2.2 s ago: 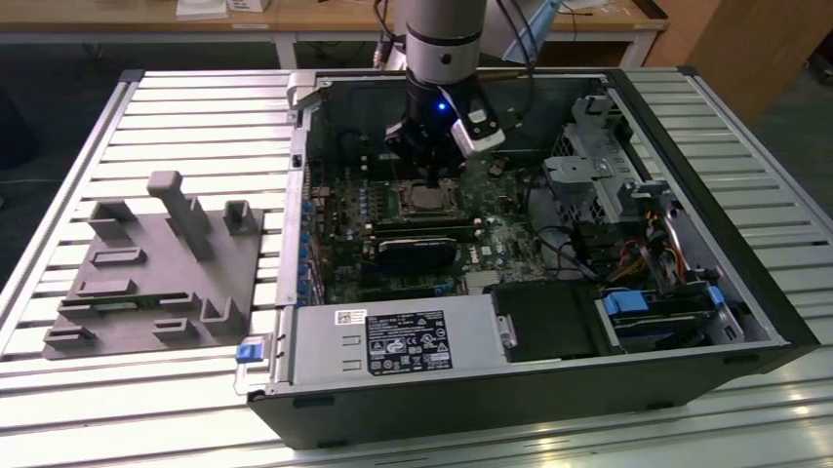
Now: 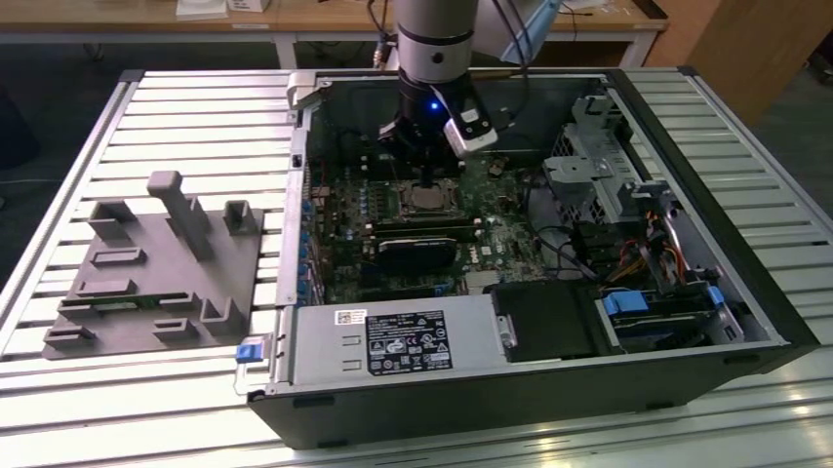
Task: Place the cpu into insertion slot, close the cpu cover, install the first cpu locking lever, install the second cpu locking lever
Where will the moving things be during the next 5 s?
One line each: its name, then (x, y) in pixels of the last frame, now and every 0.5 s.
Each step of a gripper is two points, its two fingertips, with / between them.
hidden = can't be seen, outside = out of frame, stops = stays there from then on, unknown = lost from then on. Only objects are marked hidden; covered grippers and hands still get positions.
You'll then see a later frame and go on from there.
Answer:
gripper: (428, 189)/(427, 189) (423, 189)/(423, 189) (419, 190)/(419, 190) (414, 190)/(414, 190) (408, 190)/(407, 190) (401, 191)/(401, 191) (397, 191)/(396, 191) (397, 191)/(396, 191) (397, 188)/(396, 188) stops

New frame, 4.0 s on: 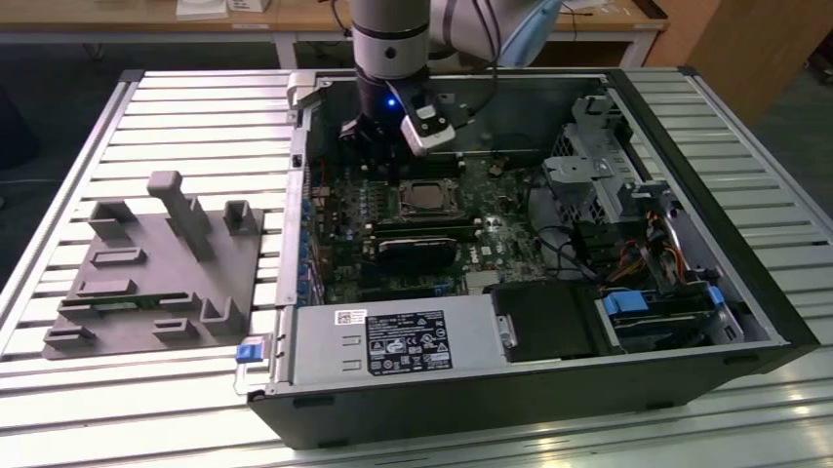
gripper: (397, 188)/(396, 188) (397, 185)/(396, 185) (396, 184)/(396, 184) (393, 185)/(393, 185) (390, 185)/(389, 185) (386, 183)/(385, 183) (384, 177)/(384, 177) (383, 170)/(383, 170) (382, 166)/(382, 166) stops

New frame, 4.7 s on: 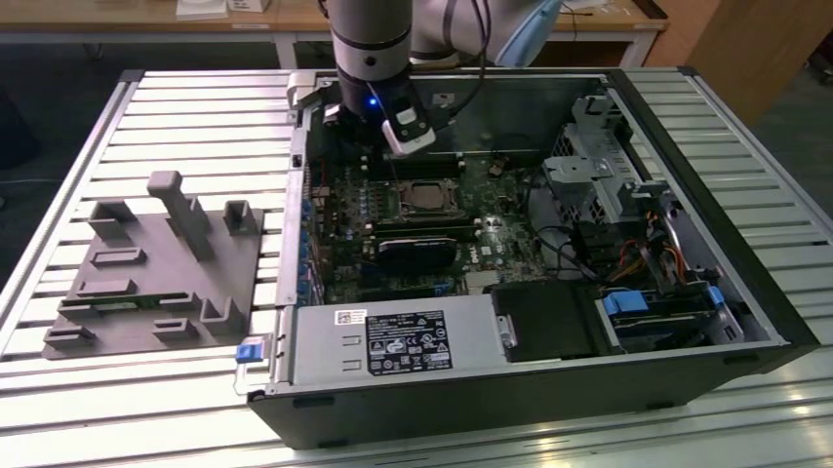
metal CPU locking lever: (393, 165) (393, 165) (395, 164) (400, 163) (411, 168) (419, 172) stops
gripper: (381, 164)/(381, 164) (381, 164)/(380, 164) (385, 163)/(384, 163) (395, 163)/(395, 163) (407, 162)/(407, 162) (412, 162)/(412, 162) (412, 162)/(412, 162) (415, 164)/(415, 164) (419, 166)/(418, 166) (421, 169)/(420, 169) (422, 172)/(421, 172)

